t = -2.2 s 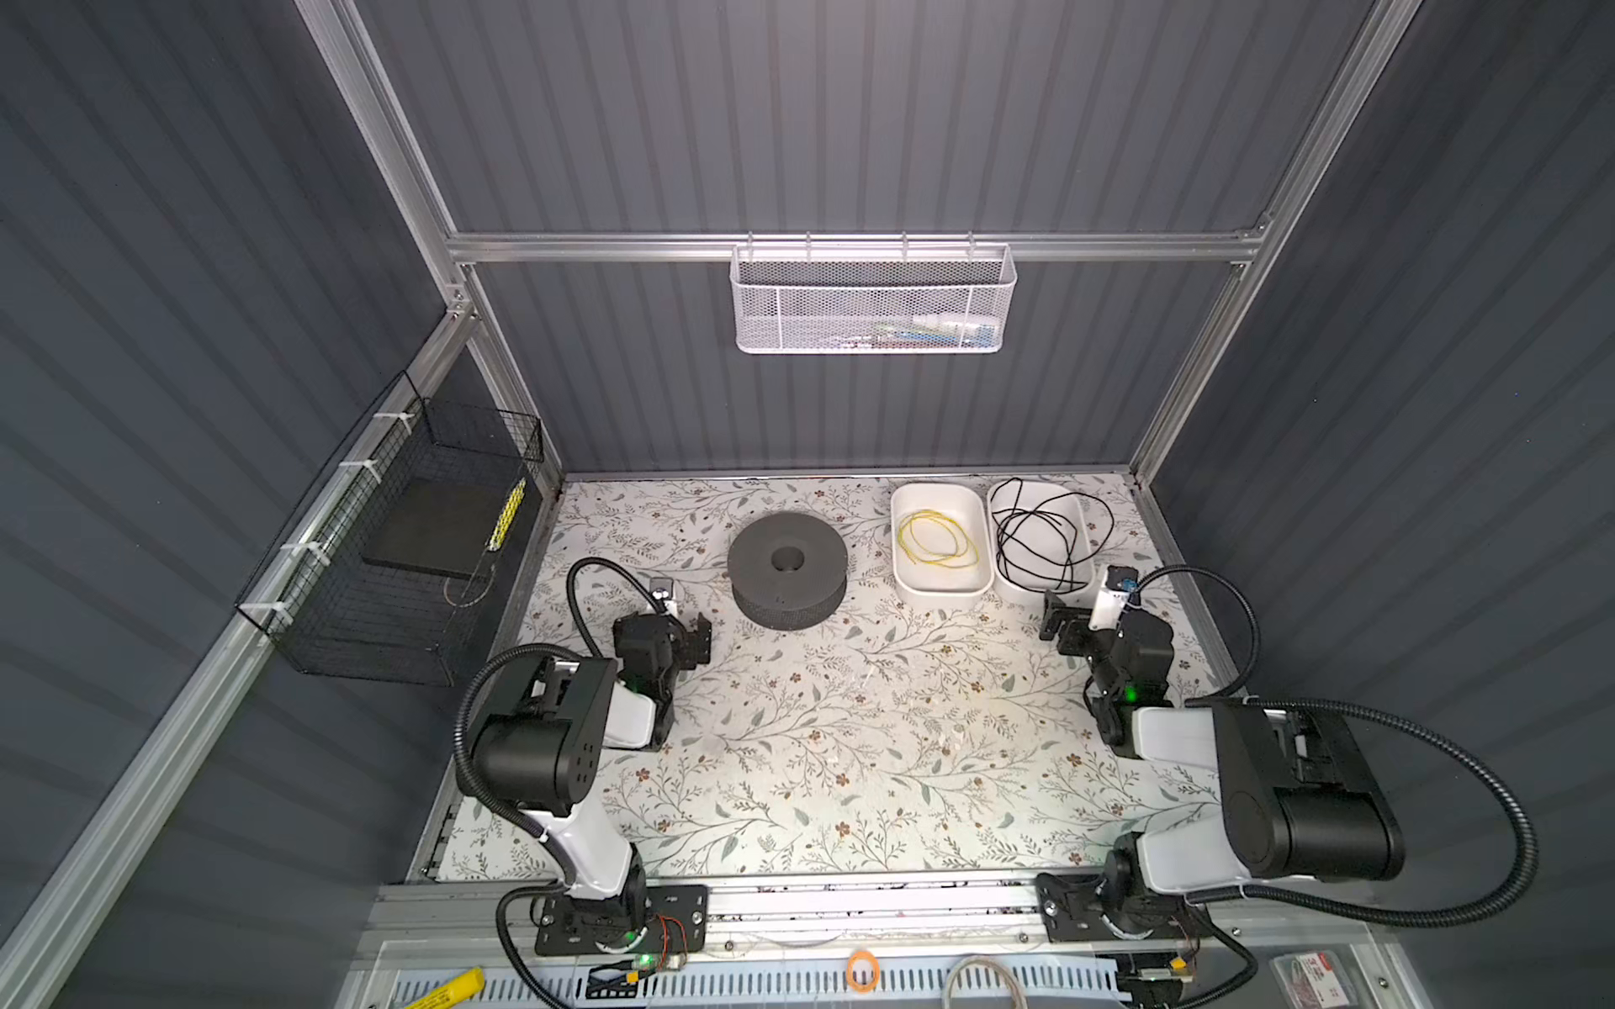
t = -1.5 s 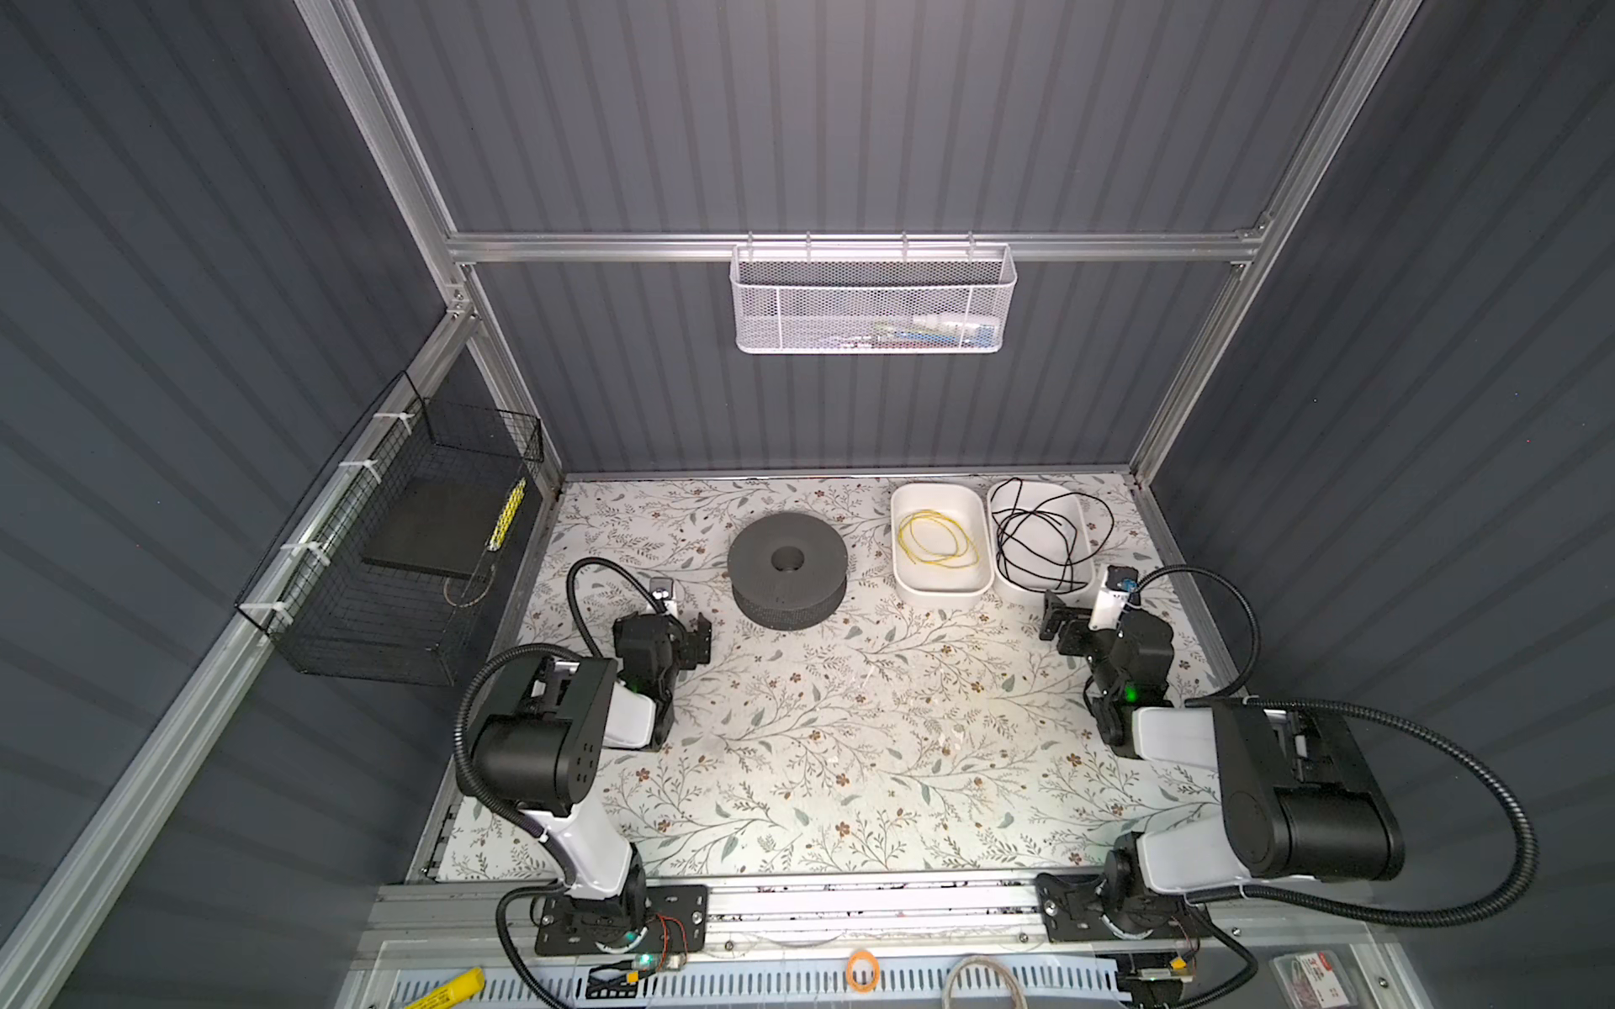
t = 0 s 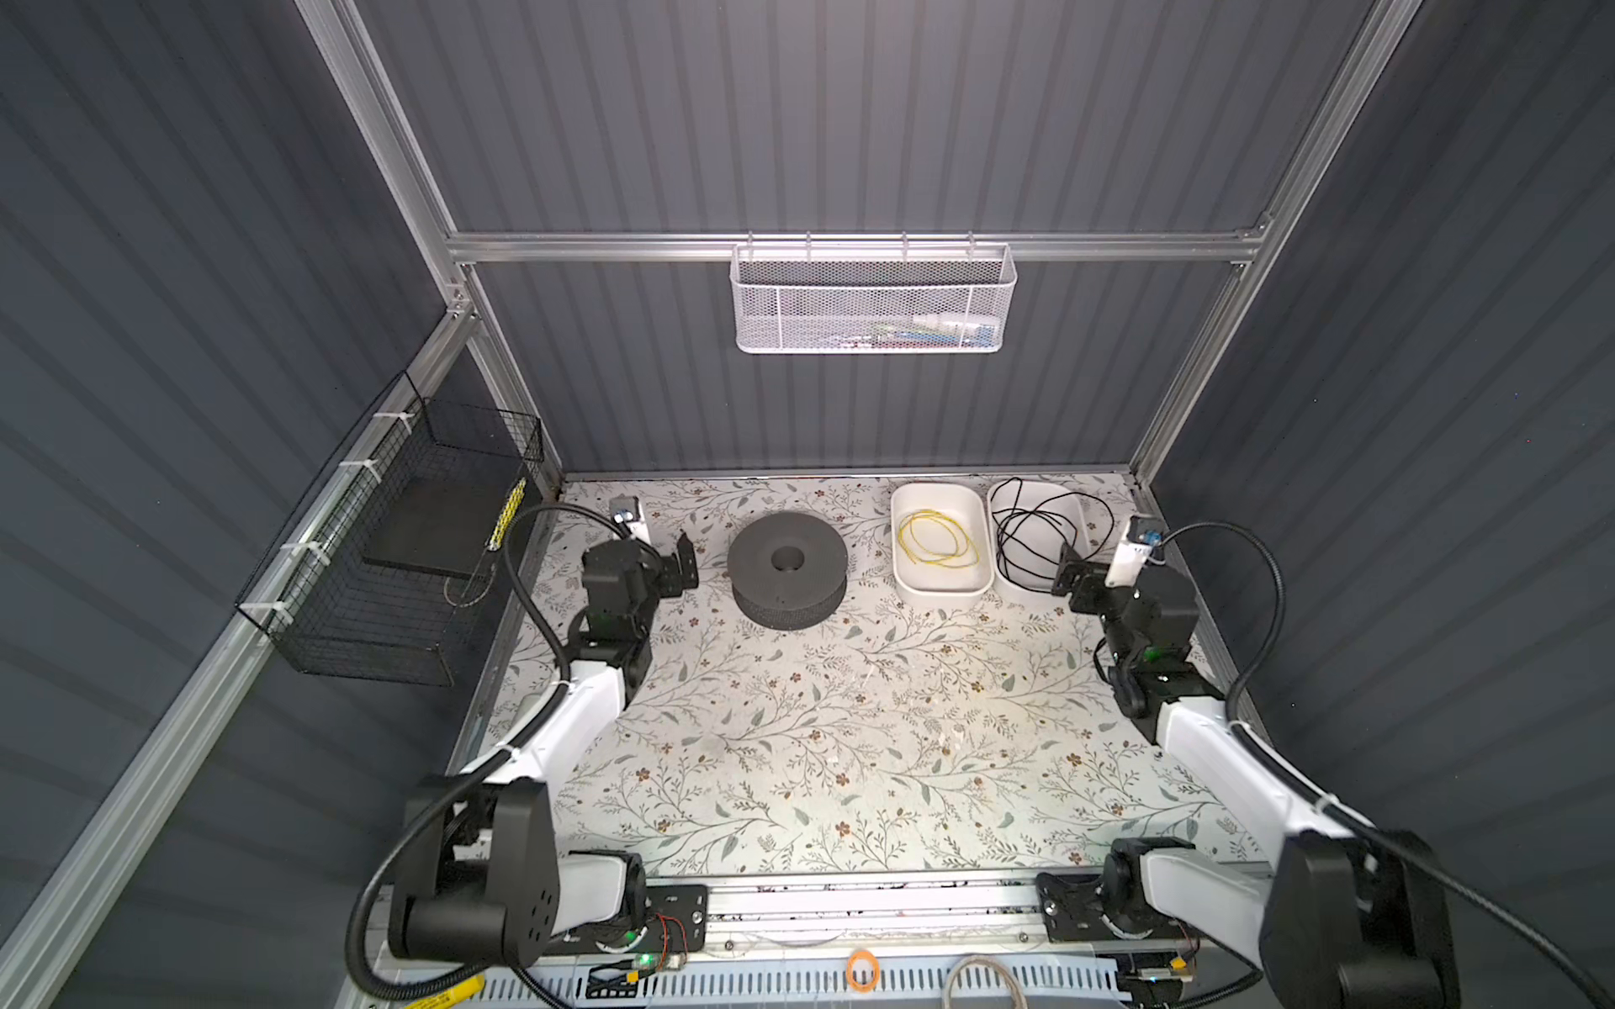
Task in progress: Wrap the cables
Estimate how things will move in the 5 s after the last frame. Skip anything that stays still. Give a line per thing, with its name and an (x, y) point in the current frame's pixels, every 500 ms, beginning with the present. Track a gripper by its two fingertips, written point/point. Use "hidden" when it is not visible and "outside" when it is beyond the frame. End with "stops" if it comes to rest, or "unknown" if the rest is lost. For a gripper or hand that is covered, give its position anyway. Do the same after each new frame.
dark gray spool: (787, 570) (787, 570) (787, 570) (787, 570) (790, 566) (789, 571) (818, 615) (880, 669) (897, 681) (889, 681) (882, 681)
robot's left gripper: (616, 543)/(682, 538) (616, 558)/(672, 532) (634, 602)/(678, 570) (707, 613)/(729, 592) (756, 589)/(766, 577) (759, 576)/(760, 576) (792, 629)/(792, 629) (850, 687)/(851, 686) (827, 686)/(835, 681) (797, 676)/(817, 668) (747, 659)/(792, 648)
robot's right gripper: (1065, 541)/(1131, 547) (1082, 568)/(1127, 599) (1038, 598)/(1071, 618) (1036, 600)/(1063, 616) (1029, 599)/(1055, 615) (1033, 596)/(1057, 611) (1038, 598)/(1060, 612) (1041, 597)/(1063, 614) (1045, 605)/(1070, 622) (1038, 616)/(1064, 633) (978, 652)/(998, 663)

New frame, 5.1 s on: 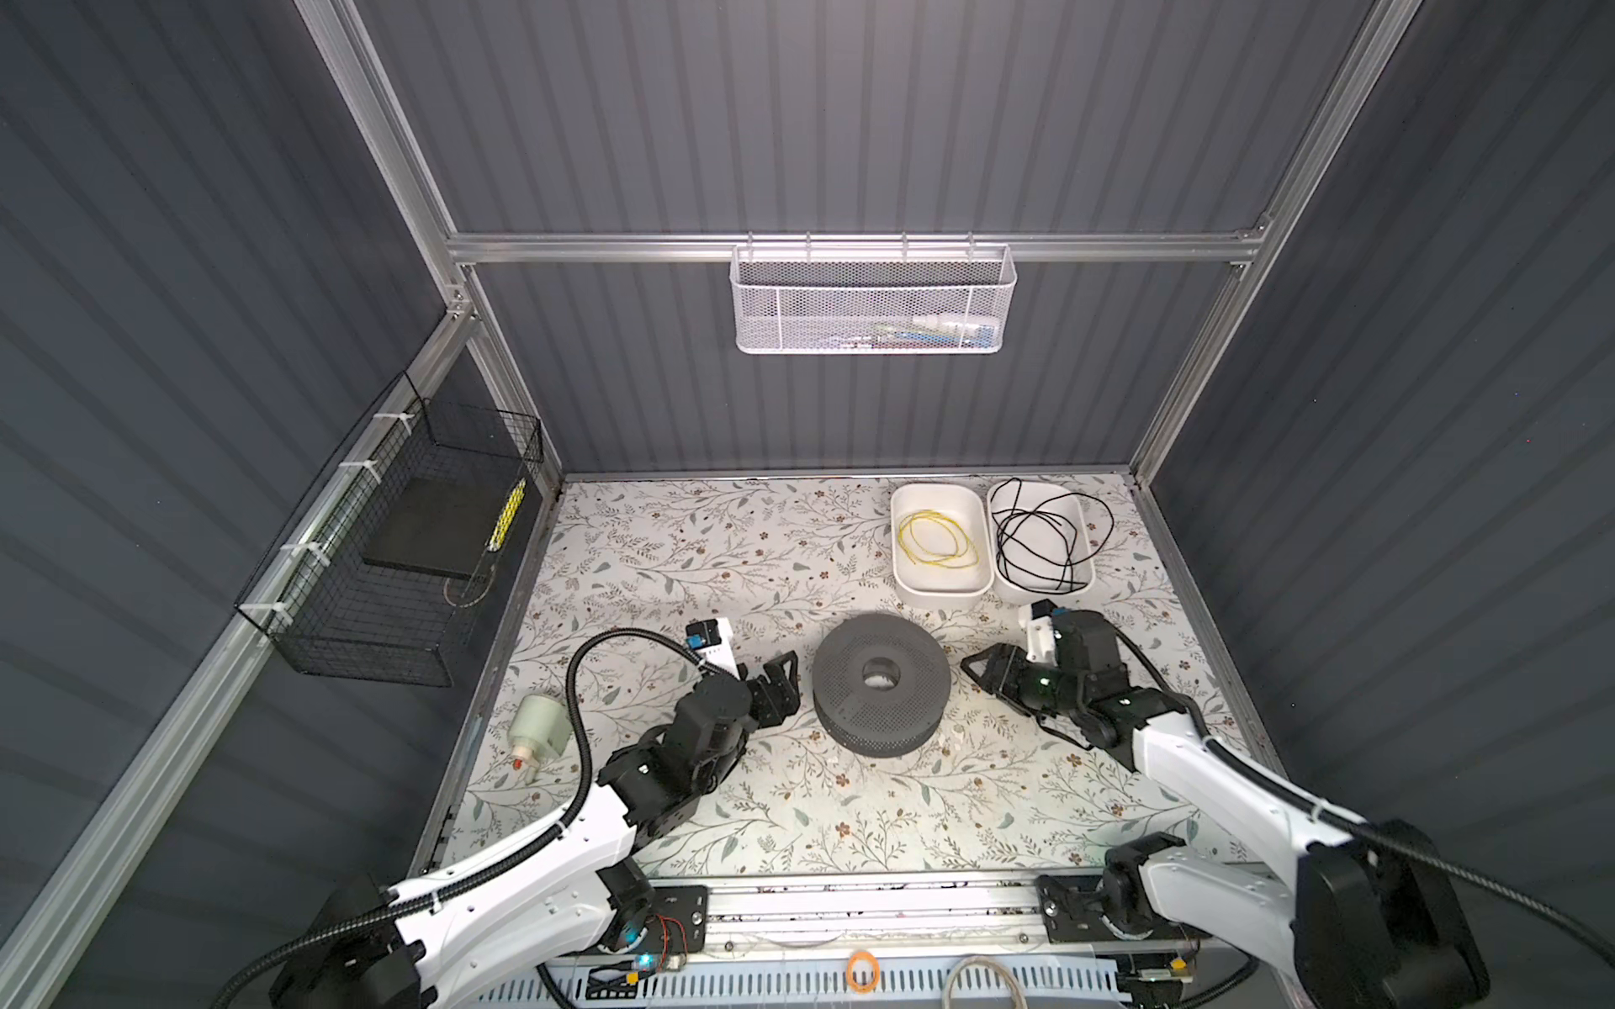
yellow cable: (936, 537) (936, 537) (936, 537) (936, 537) (936, 537) (936, 537) (938, 530) (934, 502) (910, 516) (910, 600) (899, 618)
robot's left gripper: (748, 666)/(794, 655) (759, 655)/(811, 648) (741, 652)/(799, 648) (738, 654)/(796, 652) (741, 653)/(798, 657) (747, 647)/(804, 653) (746, 645)/(804, 651) (748, 636)/(806, 642) (765, 593)/(817, 596) (818, 571)/(858, 571) (848, 586)/(873, 583)
robot's right gripper: (963, 657)/(981, 668) (925, 650)/(939, 658) (942, 612)/(966, 619) (920, 549)/(937, 545) (917, 548)/(931, 543) (917, 540)/(925, 537) (921, 532)/(922, 532) (933, 485)/(934, 485) (925, 510)/(926, 509) (936, 609)/(936, 609) (923, 615)/(923, 615)

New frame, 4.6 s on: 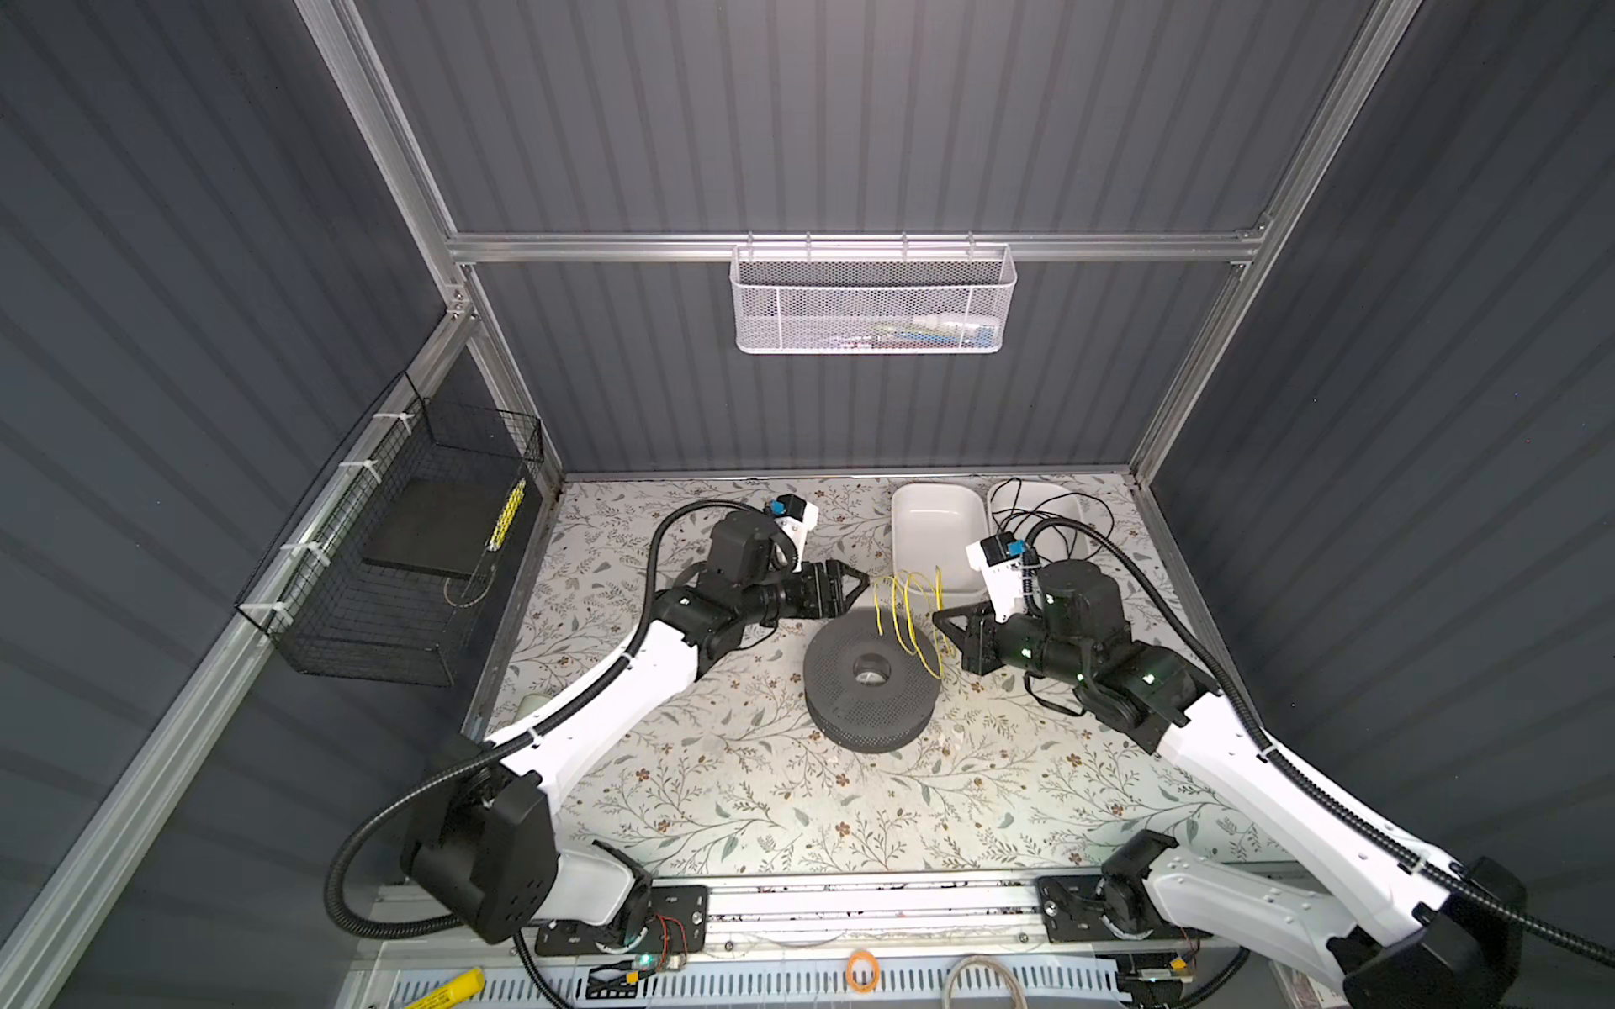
yellow cable: (911, 618) (896, 618) (893, 613) (901, 600) (908, 588) (896, 589) (883, 590) (865, 573) (858, 560) (901, 531) (960, 506)
robot's left gripper: (829, 580)/(866, 579) (853, 585)/(872, 582) (864, 587)/(864, 587) (817, 569)/(818, 569) (812, 574)/(813, 574) (825, 524)/(826, 525) (831, 528)/(832, 528) (834, 530)/(835, 530) (834, 530)/(835, 530) (828, 528)/(829, 528) (831, 595)/(832, 595)
robot's right gripper: (934, 614)/(934, 614) (922, 614)/(922, 614) (924, 609)/(924, 609) (1037, 574)/(1037, 574) (1010, 581)/(1012, 582) (1012, 571)/(1026, 575) (911, 543)/(925, 544) (875, 547)/(891, 552) (862, 552)/(874, 556) (894, 531)/(894, 531) (1011, 470)/(1011, 470)

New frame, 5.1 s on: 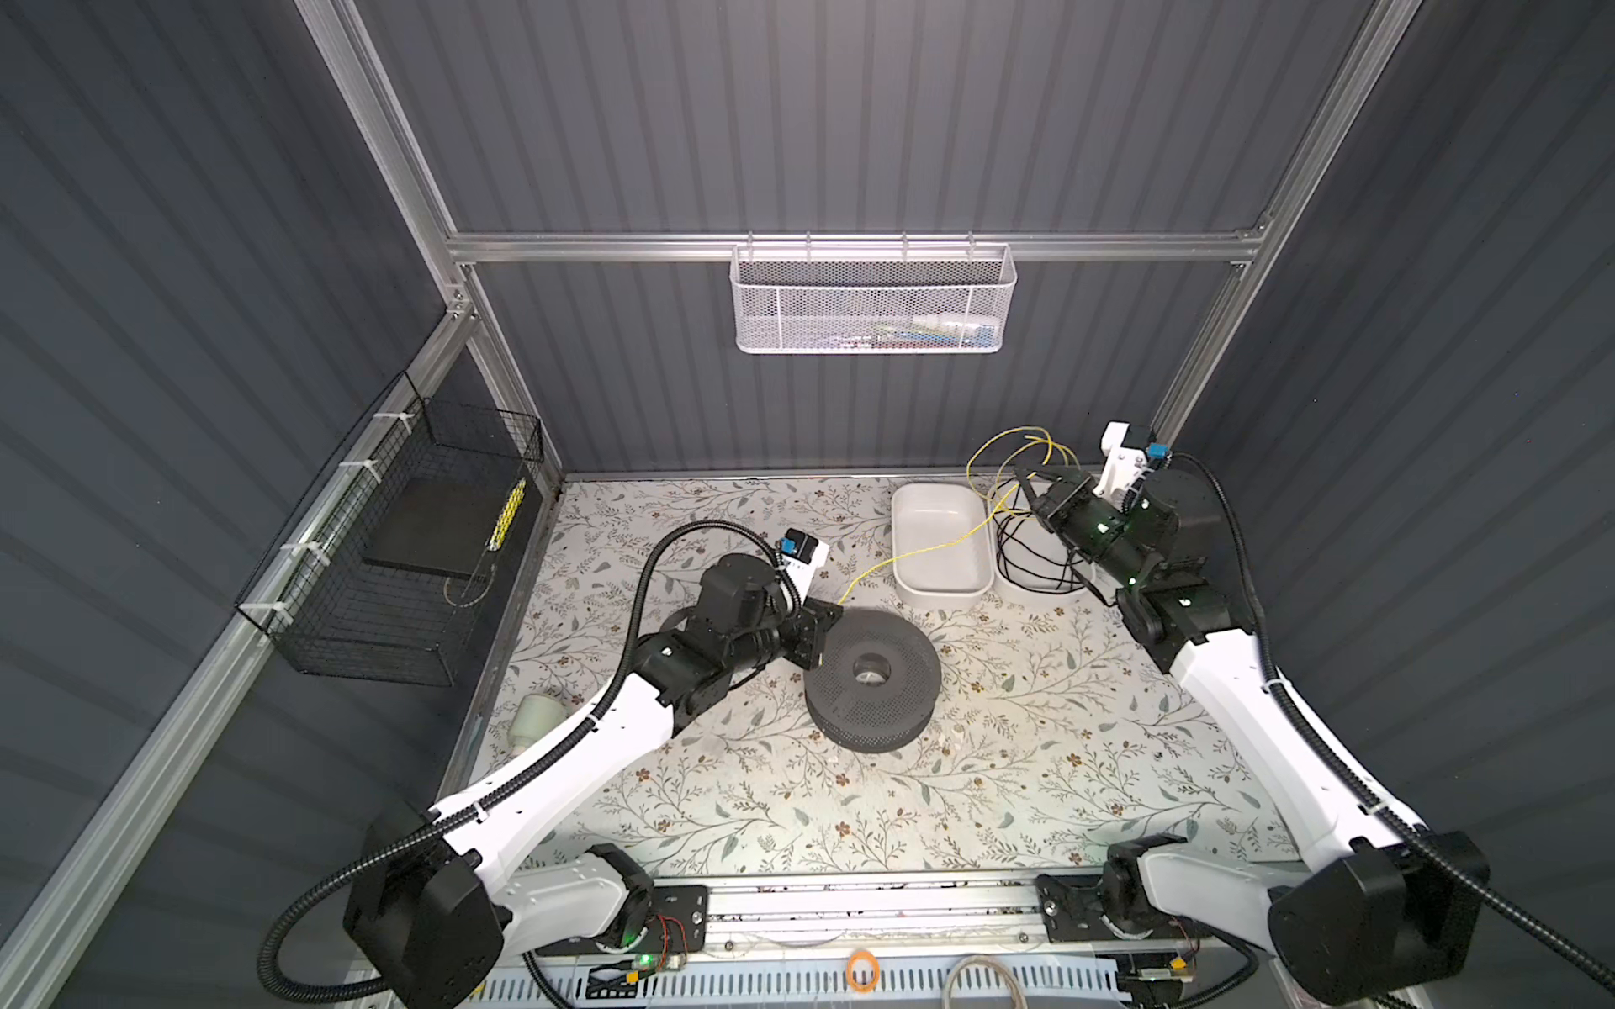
yellow cable: (974, 502) (982, 510) (966, 527) (954, 547) (918, 593) (910, 595) (901, 597) (891, 595) (901, 585) stops
robot's left gripper: (838, 610)/(839, 611) (871, 656)/(872, 657) (883, 680)/(892, 691) (812, 602)/(853, 643) (899, 574)/(934, 611) (946, 564)/(970, 585) (960, 577)/(961, 578) (927, 569)/(929, 570) (935, 568)/(936, 569) (940, 570)/(941, 571) (930, 580)/(931, 581)
robot's right gripper: (1017, 467)/(1017, 467) (1024, 457)/(1024, 457) (1017, 462)/(1017, 462) (1008, 498)/(1008, 498) (973, 529)/(973, 529) (958, 553)/(958, 553) (955, 552)/(956, 552) (1001, 548)/(1011, 552) (966, 551)/(975, 557) (961, 549)/(963, 552) (980, 529)/(980, 529)

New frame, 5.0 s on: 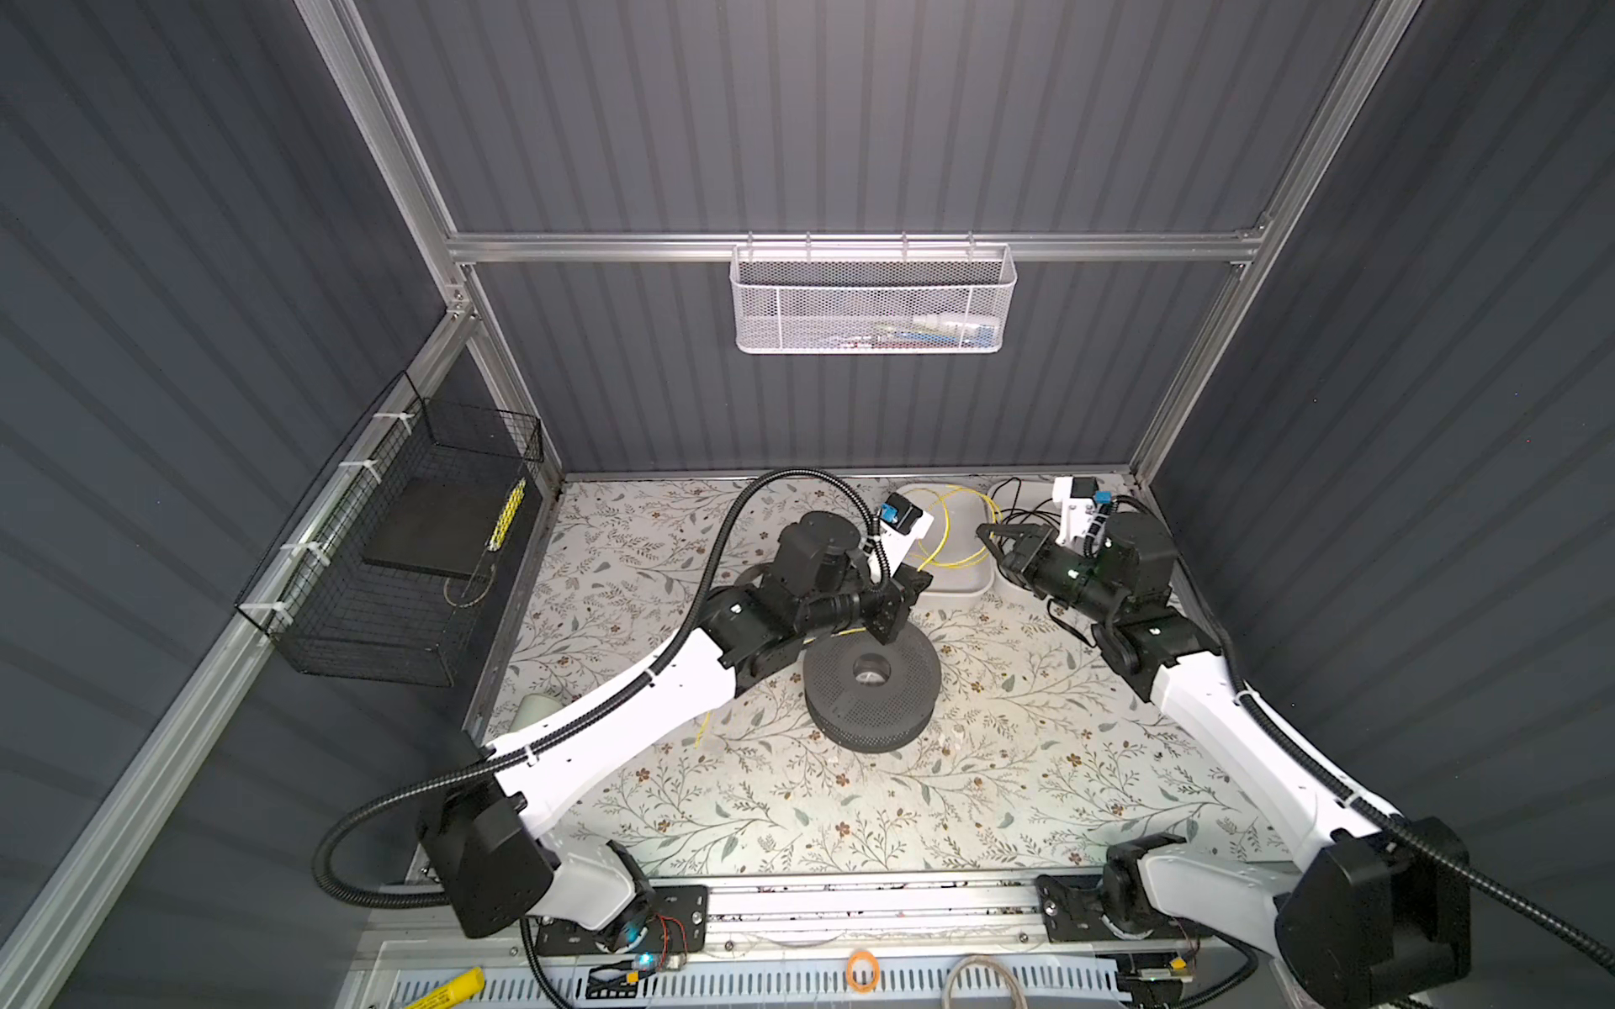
yellow cable: (901, 578) (951, 531) (990, 510) (1022, 507) (1014, 505) (986, 520) (929, 557) (909, 573) stops
robot's left gripper: (930, 580)/(931, 581) (874, 620)/(875, 622) (835, 627)/(836, 628) (832, 622)/(833, 623) (821, 603)/(845, 634) (856, 533)/(893, 577) (987, 539)/(1011, 581) (1007, 541)/(1021, 564) (1010, 561)/(1016, 571) (1004, 577)/(1005, 578) (1004, 564)/(1005, 565)
robot's right gripper: (980, 529)/(980, 529) (1041, 466)/(1041, 466) (1130, 447)/(1130, 447) (1152, 449)/(1152, 450) (1143, 461)/(1143, 461) (1072, 485)/(1072, 485) (1041, 506)/(1041, 506) (1021, 527)/(1021, 527) (1016, 528)/(1016, 528) (1014, 529)/(1023, 536) (1061, 534)/(1074, 541)

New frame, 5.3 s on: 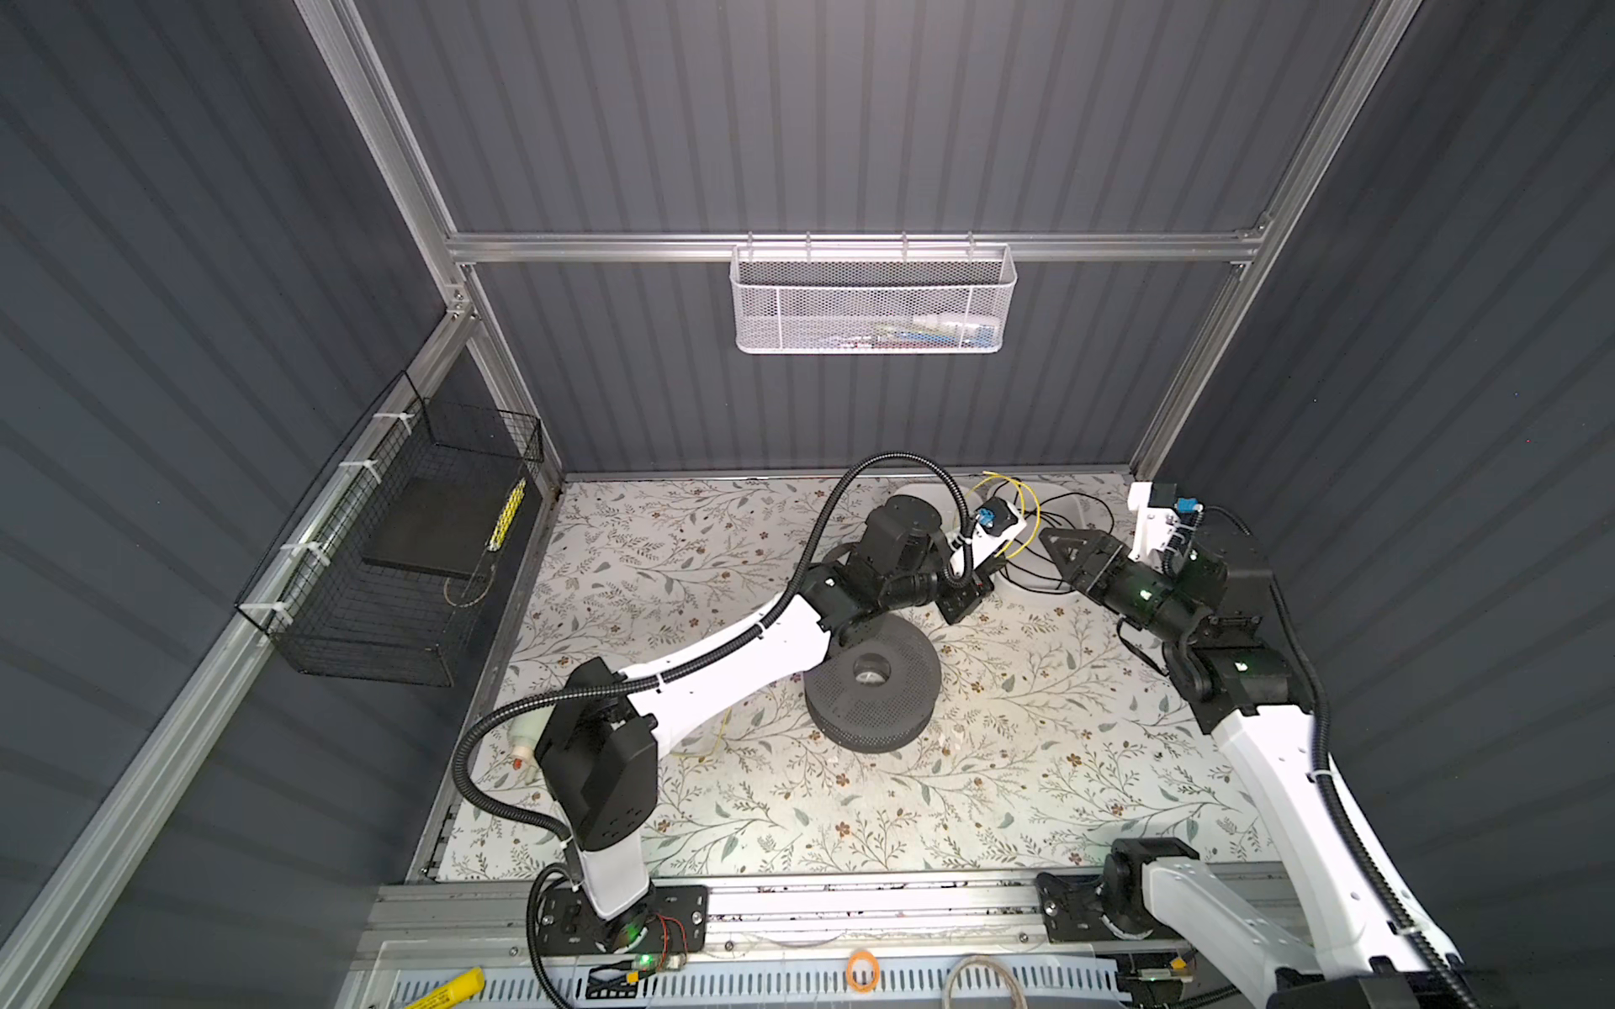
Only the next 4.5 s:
yellow cable: (896, 575) (896, 575) (911, 566) (948, 562) (987, 564) (997, 563) (999, 534) (963, 543) (867, 648) (838, 676)
robot's left gripper: (1004, 560)/(1005, 562) (1007, 564)/(1008, 565) (1008, 569)/(1008, 570) (966, 606)/(967, 608) (909, 630)/(909, 631) (901, 625)/(901, 626) (883, 612)/(900, 643) (918, 512)/(945, 561) (1044, 538)/(1059, 577) (1069, 548)/(1071, 555)
robot's right gripper: (1041, 533)/(1053, 540) (1028, 529)/(1036, 533) (1037, 515)/(1037, 515) (1107, 455)/(1107, 456) (1174, 438)/(1175, 438) (1189, 444)/(1189, 445) (1202, 445)/(1202, 445) (1173, 456)/(1173, 456) (1117, 502)/(1117, 502) (1100, 508)/(1100, 509)

